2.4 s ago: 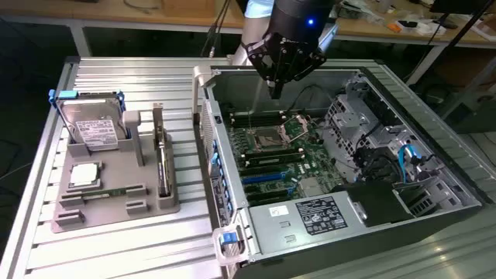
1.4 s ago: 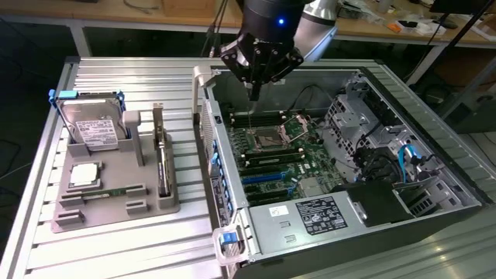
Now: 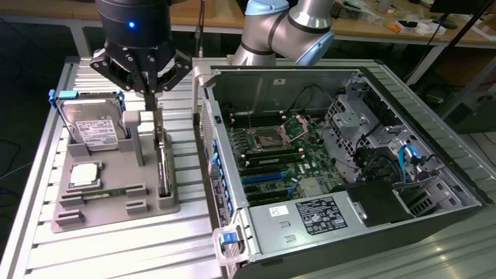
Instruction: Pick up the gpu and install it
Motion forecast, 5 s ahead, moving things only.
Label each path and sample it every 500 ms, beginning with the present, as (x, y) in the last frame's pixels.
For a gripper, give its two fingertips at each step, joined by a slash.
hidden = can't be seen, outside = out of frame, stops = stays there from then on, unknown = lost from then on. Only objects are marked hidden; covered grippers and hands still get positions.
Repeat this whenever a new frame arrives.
gripper: (154, 106)/(154, 106) (152, 106)/(151, 106) (152, 106)/(151, 106) (152, 106)/(151, 106) (162, 105)/(140, 106) (170, 104)/(132, 104) (170, 108)/(133, 108) (170, 113)/(133, 113) (170, 116)/(134, 117) (170, 117)/(134, 119) (170, 119)/(134, 121)

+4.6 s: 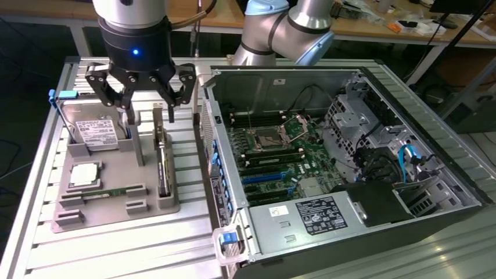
gripper: (170, 118)/(134, 119) (170, 120)/(134, 122) (171, 133)/(135, 135) (173, 140)/(138, 143) (176, 144)/(142, 147) (178, 149)/(144, 152) (178, 153)/(145, 156) (178, 157)/(146, 161) (179, 161)/(147, 165) (179, 165)/(147, 168) (179, 168)/(149, 171)

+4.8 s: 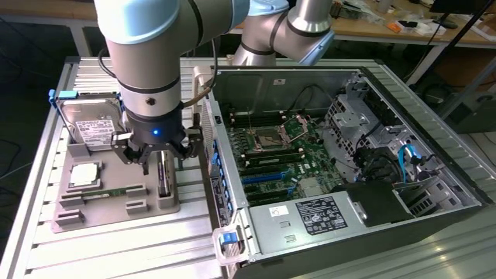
gripper: (179, 167)/(148, 170) (179, 168)/(149, 171) (179, 165)/(149, 169) (179, 165)/(149, 168) (175, 166)/(153, 169) (169, 167)/(159, 169) (169, 167)/(160, 168) (169, 167)/(159, 168) (169, 166)/(159, 168) stops

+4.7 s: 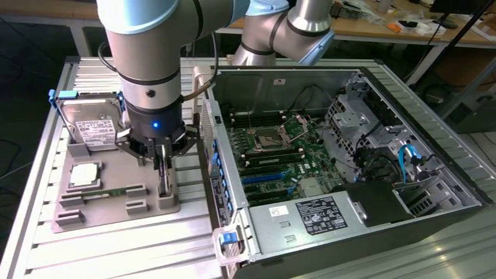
graphics card with metal bracket: (163, 160) (163, 158) (162, 155) (162, 152) (162, 149) (162, 143) (161, 137) (161, 132) (161, 125) (161, 119) (162, 113)
gripper: (169, 164)/(159, 165) (168, 162)/(159, 163) (168, 159)/(158, 160) (168, 155)/(158, 156) (167, 150)/(157, 151) (168, 144)/(157, 145) (168, 138)/(157, 139) (168, 130)/(157, 130) (169, 122)/(157, 123) (169, 116)/(157, 117) (169, 109)/(156, 110)

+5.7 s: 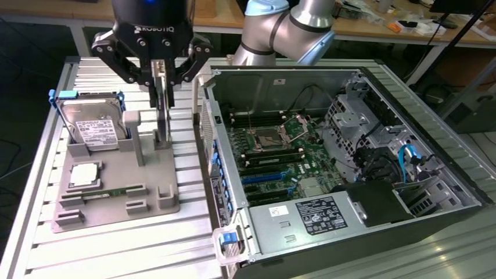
graphics card with metal bracket: (162, 105) (162, 102) (163, 98) (167, 96) (178, 97) (192, 97) (202, 98) (210, 98) (217, 98) (225, 98) (234, 98)
gripper: (169, 102)/(156, 102) (169, 98)/(157, 98) (170, 94)/(157, 94) (172, 93)/(159, 94) (183, 93)/(170, 94) (198, 94)/(186, 94) (208, 94)/(196, 94) (216, 94)/(204, 95) (222, 95)/(210, 95) (227, 95)/(216, 96) (236, 95)/(225, 96)

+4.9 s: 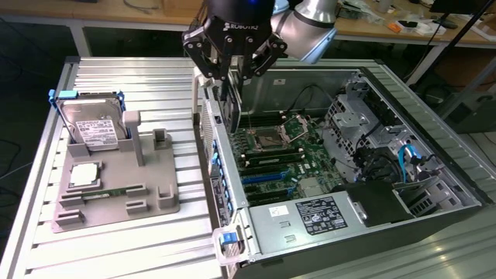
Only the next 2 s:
graphics card with metal bracket: (231, 98) (245, 98) (260, 97) (275, 96) (291, 95)
gripper: (234, 95)/(223, 96) (247, 95)/(236, 95) (263, 94)/(253, 95) (277, 94)/(267, 95) (297, 94)/(287, 94)

